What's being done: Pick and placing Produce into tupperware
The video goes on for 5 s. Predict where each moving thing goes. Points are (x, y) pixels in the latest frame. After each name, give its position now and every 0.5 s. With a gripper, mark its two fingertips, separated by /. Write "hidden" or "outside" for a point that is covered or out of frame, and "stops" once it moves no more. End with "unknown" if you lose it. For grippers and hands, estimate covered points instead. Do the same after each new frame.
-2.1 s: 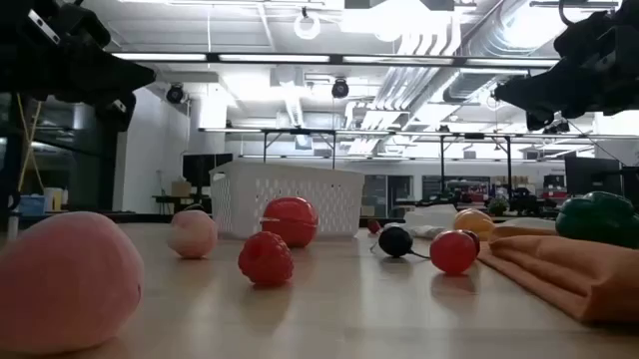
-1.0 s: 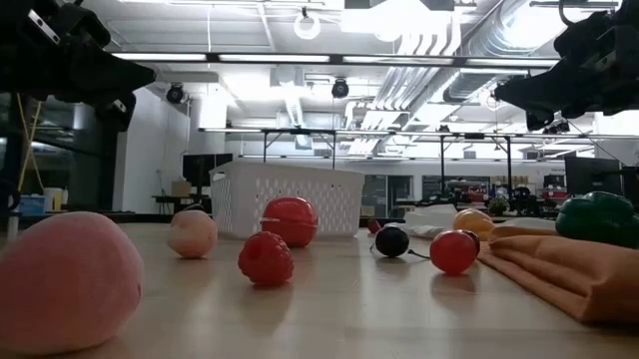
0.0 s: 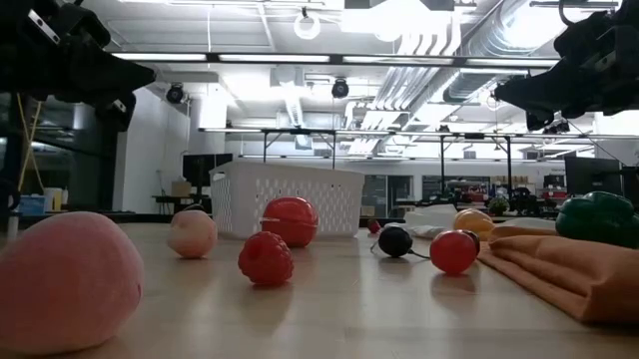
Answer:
robot's left gripper: (151, 58)/(151, 58) (152, 58)/(152, 57) (151, 58)/(151, 58) (157, 62)/(157, 62) (158, 63)/(158, 62) (158, 62)/(158, 62) (158, 62)/(158, 62) (155, 60)/(155, 60) (145, 53)/(145, 53) (142, 49)/(142, 49) (142, 49)/(142, 49)
robot's right gripper: (494, 97)/(494, 97) (494, 97)/(494, 97) (494, 97)/(494, 97) (494, 95)/(494, 95) (491, 55)/(491, 55) (455, 48)/(455, 48) (426, 52)/(426, 52) (450, 82)/(451, 82) (444, 115)/(464, 118) (462, 182)/(485, 184) (459, 204)/(492, 208)

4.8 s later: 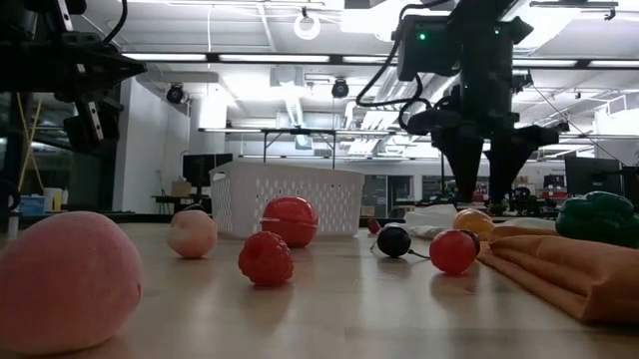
orange toy fruit slice: (473, 224) (473, 224) (473, 224) (473, 224) (473, 224) (473, 224) (474, 224) (475, 224) (466, 216) (439, 187) (416, 148)
robot's right gripper: (467, 204)/(495, 205) (455, 204)/(490, 207) (450, 216)/(485, 217) (450, 222)/(486, 223) (459, 236)/(495, 235) (456, 236)/(491, 235) (458, 235)/(489, 235) (459, 235)/(488, 235) (459, 233)/(489, 234) (418, 192)/(444, 196) (404, 152)/(427, 157)

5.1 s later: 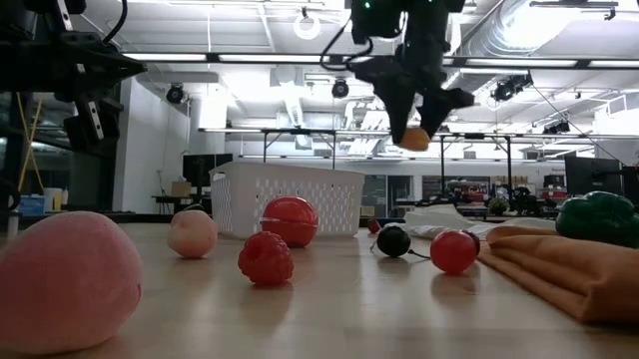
orange toy fruit slice: (412, 140) (385, 101) (365, 63) (354, 21) (349, 1) (340, 10) (318, 51) (305, 97) (297, 142) (295, 156) hidden
robot's right gripper: (398, 144)/(421, 149) (372, 102)/(393, 113) (353, 62)/(372, 77) (343, 15)/(357, 35) outside/(348, 14) (332, 1)/(336, 20) (311, 48)/(316, 63) (298, 100)/(305, 111) (293, 148)/(300, 156) (291, 169)/(299, 175) (292, 184)/(301, 188)

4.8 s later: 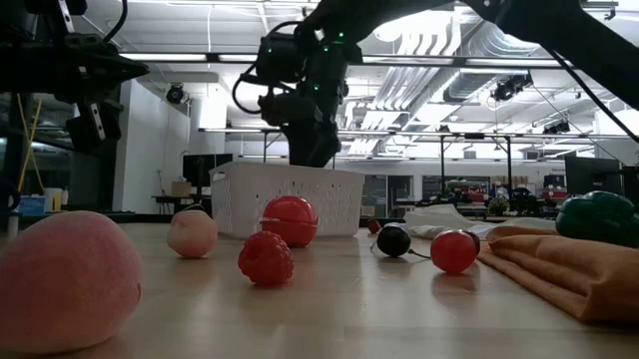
robot's right gripper: (294, 183)/(303, 187) (290, 185)/(300, 190) (290, 202)/(301, 205) (295, 207)/(306, 210) (292, 205)/(305, 210) (282, 192)/(296, 199) (298, 144)/(308, 154) (343, 135)/(347, 144) (351, 104)/(355, 116) (385, 88)/(389, 102) (471, 105)/(479, 122)

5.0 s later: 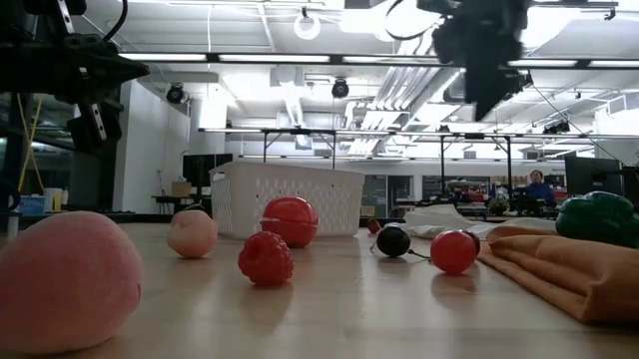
robot's right gripper: (471, 105)/(479, 122) (546, 104)/(559, 125) (582, 91)/(618, 111) (580, 97)/outside (557, 128)/(619, 128) (563, 165)/(633, 160) (563, 194)/outside (559, 228)/outside (560, 233)/outside (565, 242)/outside (568, 243)/outside

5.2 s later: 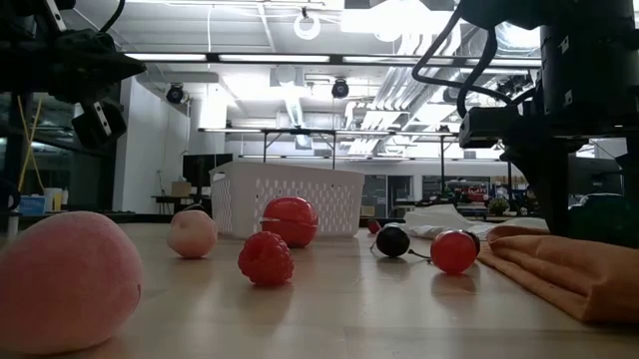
green bell pepper: (605, 223) (598, 196) (491, 128) (428, 110) (377, 105) (355, 106) (334, 110) (322, 122) (310, 133) (308, 147) (304, 166)
robot's left gripper: (140, 48)/(140, 48) (140, 48)/(140, 48) (140, 48)/(140, 48) (140, 48)/(140, 48) (144, 52)/(144, 52) (151, 60)/(151, 59) (153, 63)/(153, 63) (154, 71)/(154, 71) (154, 71)/(154, 71) (154, 72)/(154, 72) (154, 77)/(154, 77)
robot's right gripper: (568, 243)/outside (559, 211)/(633, 213) (462, 138)/(511, 145) (395, 108)/(429, 119) (358, 105)/(384, 121) (333, 94)/(352, 114) (314, 105)/(331, 126) (299, 127)/(316, 147) (292, 129)/(309, 148) (291, 144)/(309, 163) (288, 160)/(306, 178)

